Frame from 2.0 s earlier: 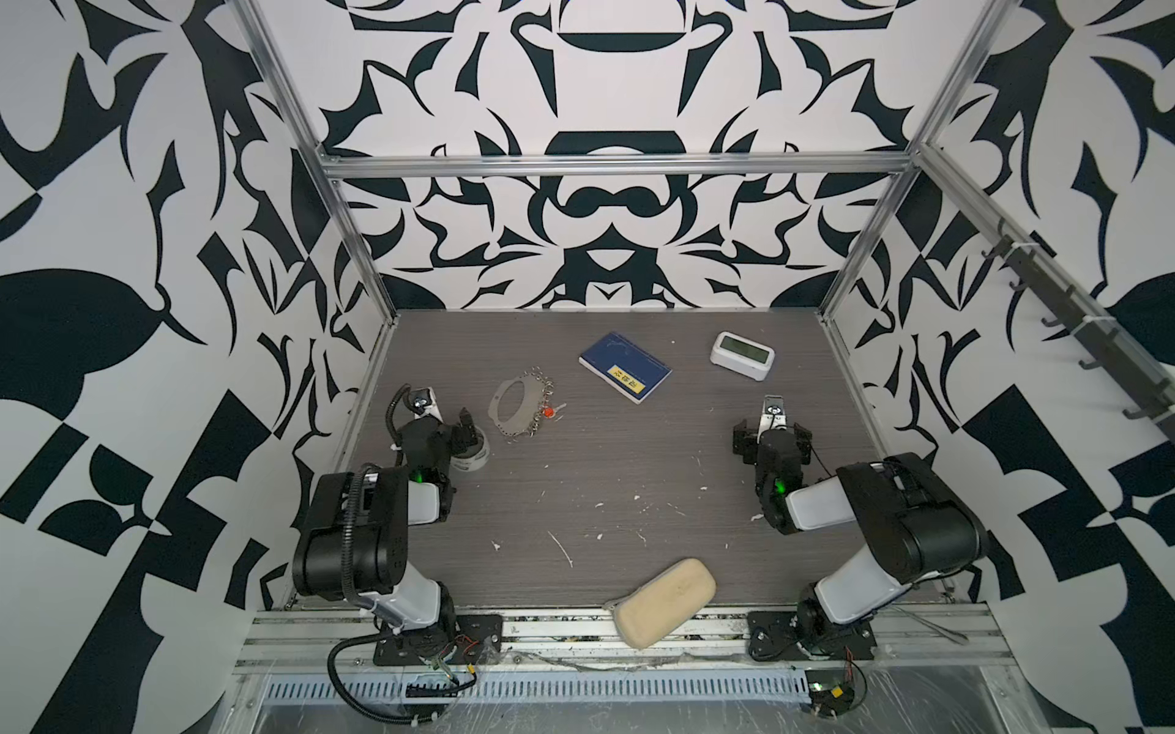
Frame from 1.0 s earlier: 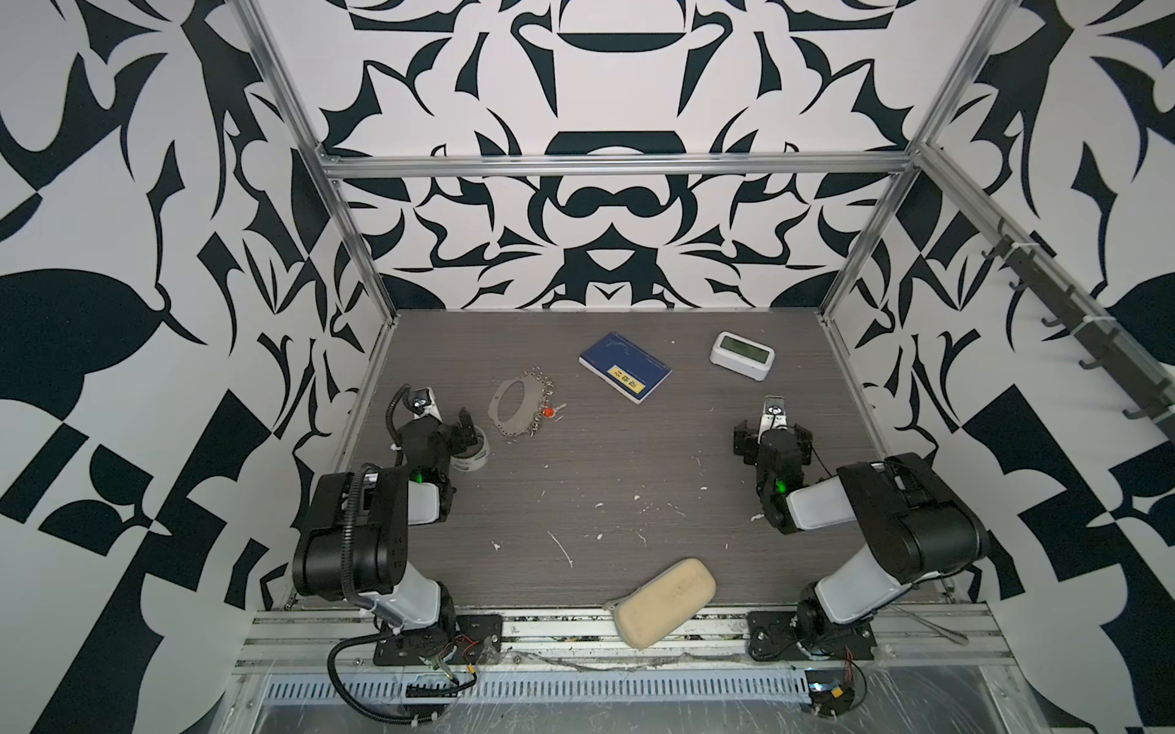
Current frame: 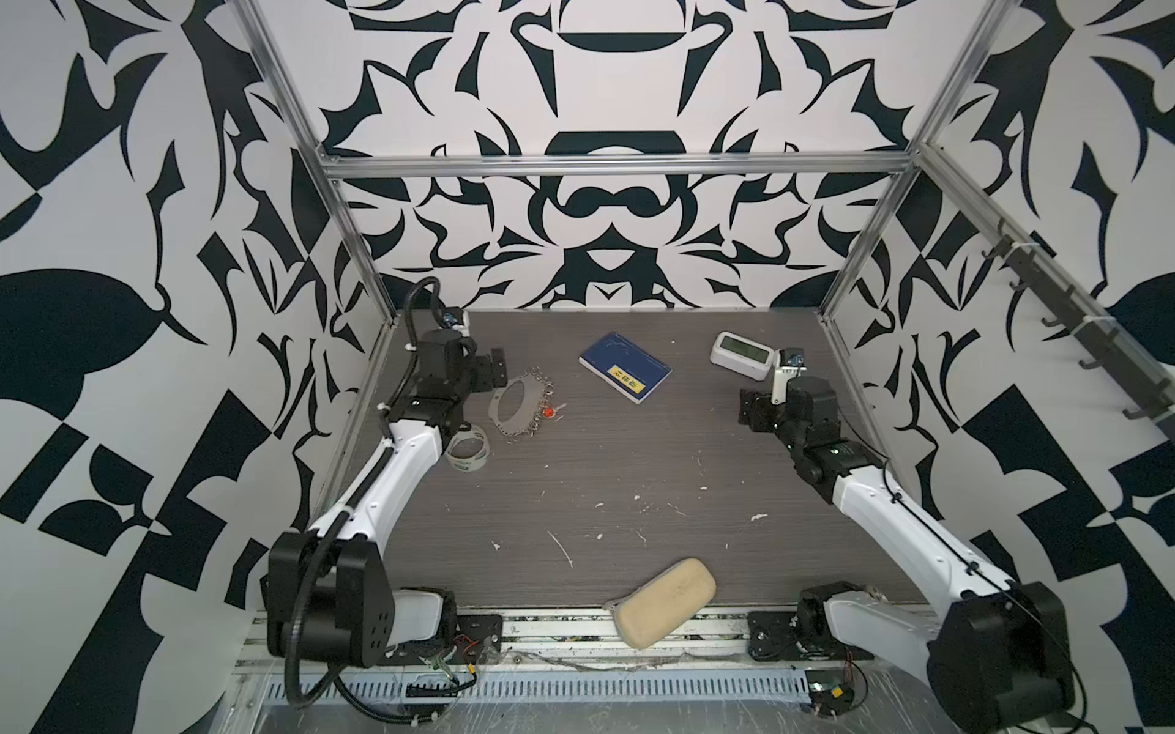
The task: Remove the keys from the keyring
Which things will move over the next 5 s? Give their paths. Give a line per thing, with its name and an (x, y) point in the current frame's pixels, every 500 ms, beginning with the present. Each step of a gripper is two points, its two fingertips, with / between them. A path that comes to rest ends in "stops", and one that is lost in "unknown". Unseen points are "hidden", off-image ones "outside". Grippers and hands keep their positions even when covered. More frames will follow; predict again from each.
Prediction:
large metal keyring with small rings: (521, 404) (521, 404) (521, 404) (521, 404) (521, 404) (521, 404) (521, 406) (543, 428) (564, 441) (553, 438) (548, 438)
key with red head: (553, 411) (553, 411) (553, 411) (553, 411) (553, 411) (553, 411) (553, 415) hidden (589, 437) hidden (582, 441)
robot's left gripper: (453, 358)/(501, 355) (498, 386)/(535, 381) (523, 392)/(551, 388) (531, 401)/(549, 398) (534, 400)/(548, 397) (537, 405)/(547, 403) (543, 408)/(544, 408) (569, 426)/(570, 426) (589, 439)/(590, 439) (571, 436)/(574, 436) (552, 433)/(564, 430)
robot's right gripper: (742, 393)/(785, 395) (724, 419)/(762, 421) (718, 418)/(756, 420) (712, 416)/(749, 417) (713, 414)/(751, 413) (714, 414)/(753, 412) (716, 414)/(756, 410) (717, 425)/(758, 420) (715, 434)/(756, 427) (685, 444)/(721, 433) (642, 454)/(670, 437)

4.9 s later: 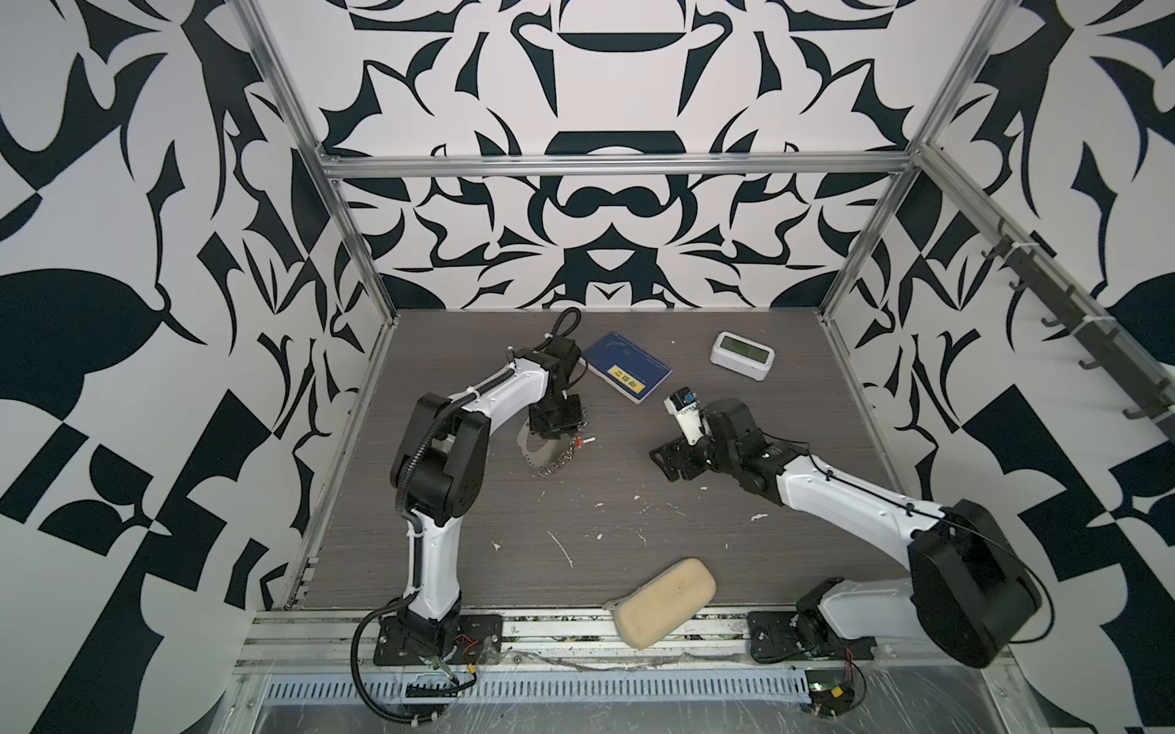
robot's left gripper: (559, 436)/(571, 433) (536, 424)/(548, 421) (531, 436)/(544, 432) stops
robot's right gripper: (651, 455)/(682, 437) (607, 446)/(623, 436) (583, 442)/(595, 434) (585, 440)/(589, 436) (584, 442)/(587, 439) (606, 453)/(609, 451) (591, 446)/(596, 441) (577, 444)/(582, 438) stops

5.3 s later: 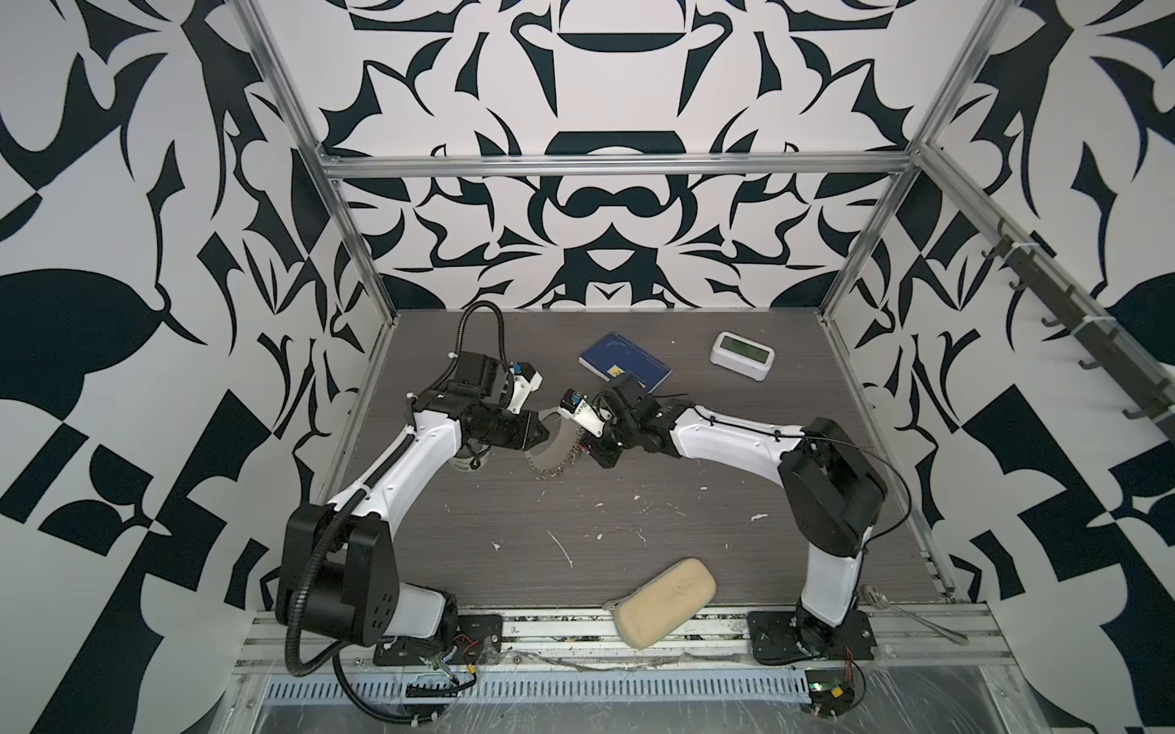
large metal keyring with small rings: (554, 440) (554, 440) (554, 440) (554, 440) (554, 440) (554, 440) (554, 440) (574, 437) (612, 446) (632, 466) (652, 475)
robot's left gripper: (545, 435)/(548, 436) (546, 435)/(550, 436) (545, 447)/(548, 447) (537, 447)/(541, 447) (538, 447)/(542, 448) (538, 447)/(542, 448) (538, 447)/(542, 448) (538, 441)/(541, 442) (552, 447)/(553, 449) (607, 470)/(609, 472) (615, 456)/(619, 465)
robot's right gripper: (581, 444)/(581, 443) (583, 455)/(588, 444) (583, 462)/(584, 452) (583, 457)/(584, 445) (587, 456)/(587, 448) (585, 455)/(585, 449) (583, 454)/(583, 450) (592, 446)/(592, 445) (625, 413)/(625, 413) (651, 442)/(652, 441) (663, 456)/(663, 455)

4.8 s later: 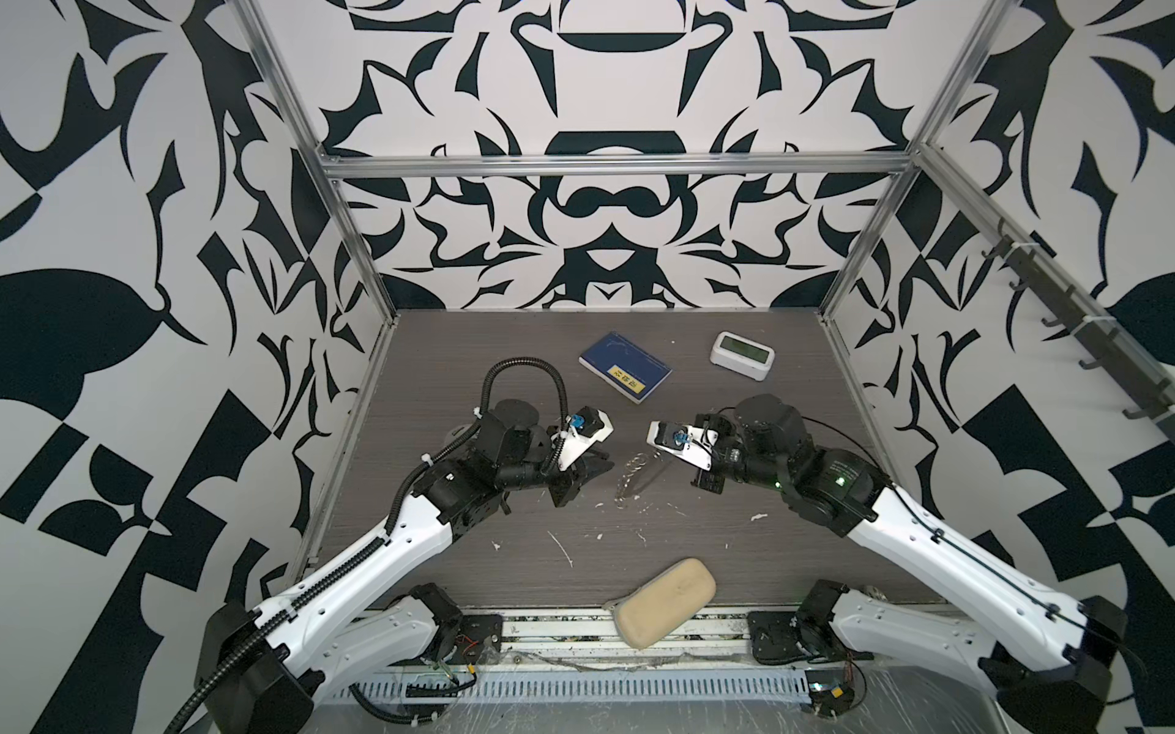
robot's left gripper: (609, 457)/(613, 466) (620, 455)/(624, 465) (631, 455)/(632, 459) (637, 447)/(638, 449) (623, 431)/(627, 440) (621, 433)/(628, 449) (623, 431)/(632, 454) (625, 432)/(635, 455) (617, 416)/(629, 436) (632, 430)/(637, 442) (637, 436)/(641, 445)

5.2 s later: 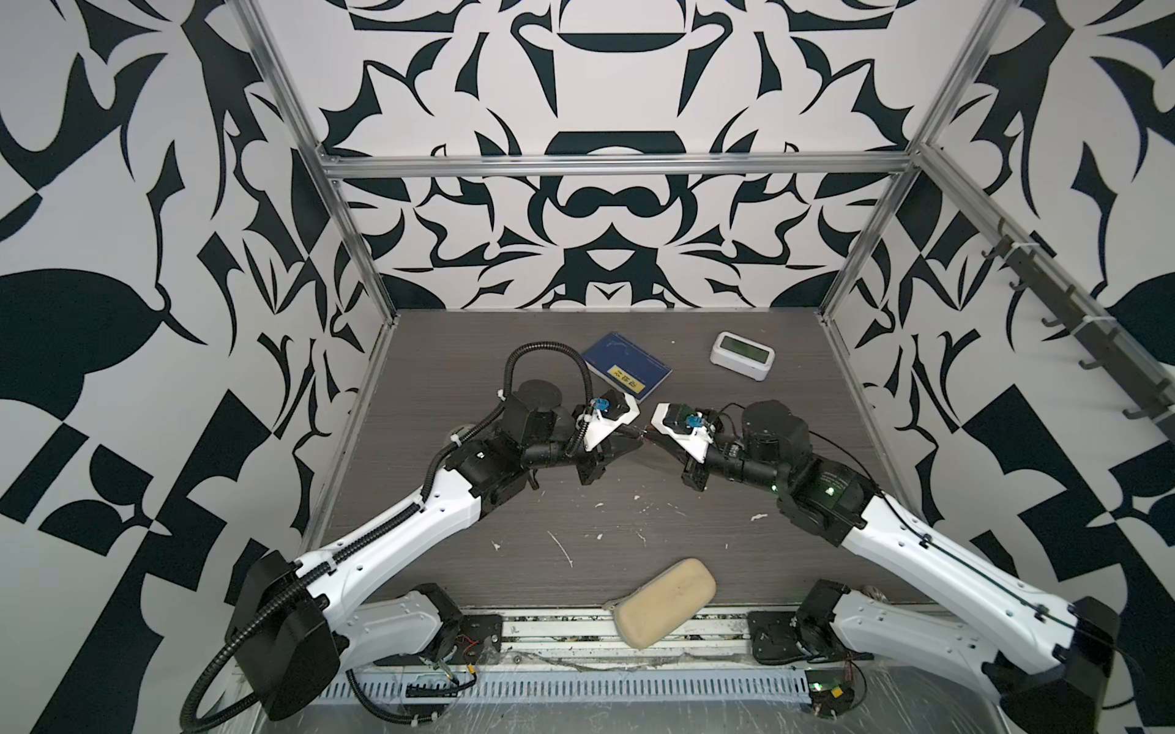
robot's left gripper: (638, 436)/(641, 444) (636, 430)/(640, 438) (637, 427)/(643, 440) (637, 425)/(641, 434) (640, 427)/(642, 432) (641, 429)/(641, 429) (640, 435)/(640, 435) (637, 435)/(637, 435) (630, 420)/(630, 420) (626, 431)/(626, 431) (627, 431)/(627, 431)

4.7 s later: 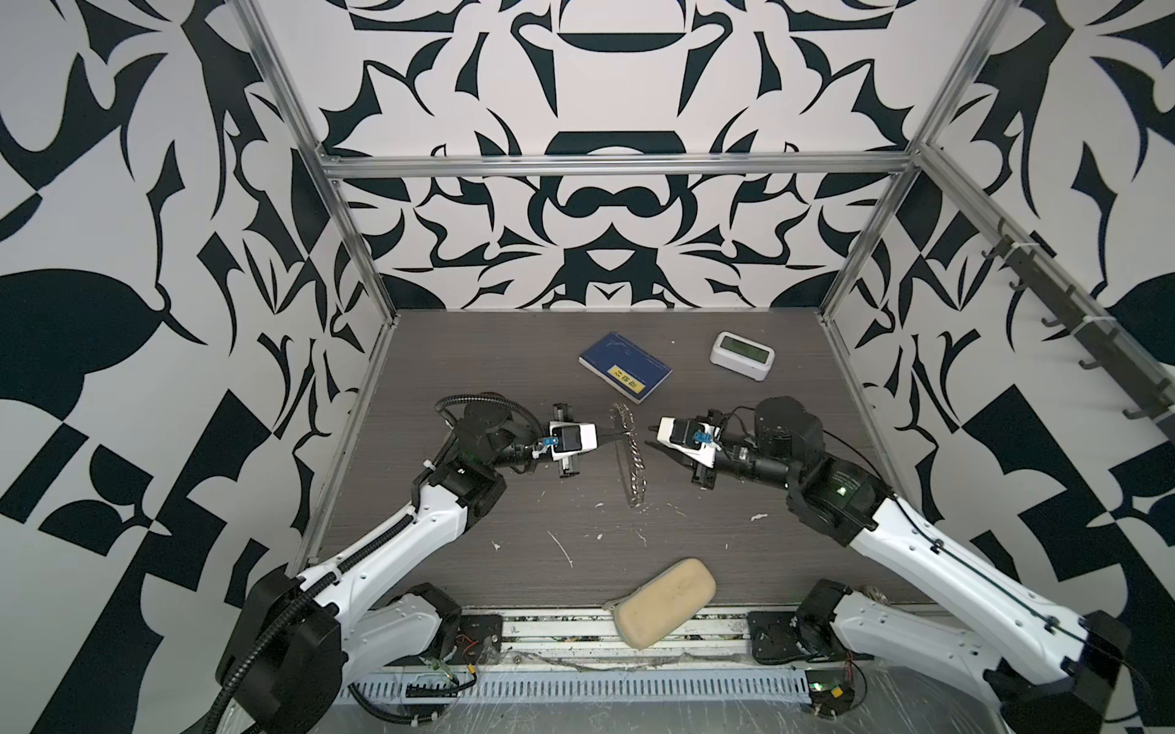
large metal keyring with small rings: (628, 455) (628, 453) (626, 443) (630, 445) (632, 446) (630, 445) (629, 442) (627, 437) stops
robot's left gripper: (626, 432)/(626, 432) (627, 431)/(627, 432) (627, 427)/(627, 427) (626, 419)/(627, 429) (628, 418)/(628, 429) (627, 422)/(627, 428) (627, 417)/(628, 424) (627, 418)/(627, 418) (624, 410)/(624, 410) stops
robot's right gripper: (646, 441)/(649, 428) (636, 433)/(638, 422) (629, 431)/(631, 422) (630, 427)/(630, 427) (631, 426)/(631, 426) (631, 426)/(632, 425) (632, 425)/(632, 424) (632, 428)/(635, 414) (643, 433)/(649, 413) (629, 434)/(635, 413) (625, 415)/(625, 414)

